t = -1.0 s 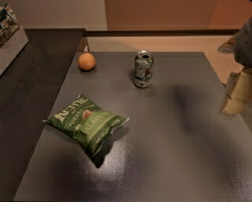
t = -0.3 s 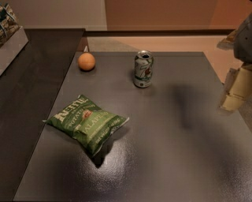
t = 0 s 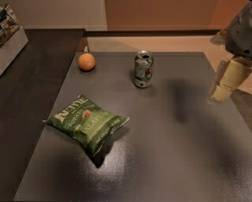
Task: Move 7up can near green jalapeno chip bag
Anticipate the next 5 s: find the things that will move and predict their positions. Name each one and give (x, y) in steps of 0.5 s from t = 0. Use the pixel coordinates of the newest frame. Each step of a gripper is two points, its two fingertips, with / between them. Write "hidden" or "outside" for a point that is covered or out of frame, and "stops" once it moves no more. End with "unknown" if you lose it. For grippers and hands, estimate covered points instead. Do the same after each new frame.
7up soda can: (143, 69) (143, 69) (143, 69) (143, 69) (143, 69) (143, 69) (143, 69) (143, 70) (142, 70) (133, 72) (125, 78)
robot gripper: (213, 102)/(211, 41) (197, 91)/(202, 38) (179, 83)/(188, 38) (163, 83)/(172, 41) (150, 83)/(161, 44) (145, 81)/(155, 46) (141, 79)/(149, 49) (139, 74)/(144, 58) (137, 73)/(143, 58) (131, 76)/(135, 60) (124, 82)/(127, 65)

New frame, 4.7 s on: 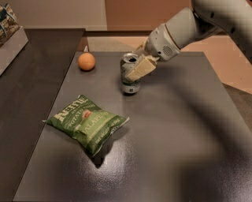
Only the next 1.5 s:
7up soda can: (130, 74) (123, 81) (118, 86) (115, 90)
robot gripper: (128, 78)/(132, 61) (122, 85)/(124, 67) (119, 91)/(118, 72) (117, 94)/(115, 75)

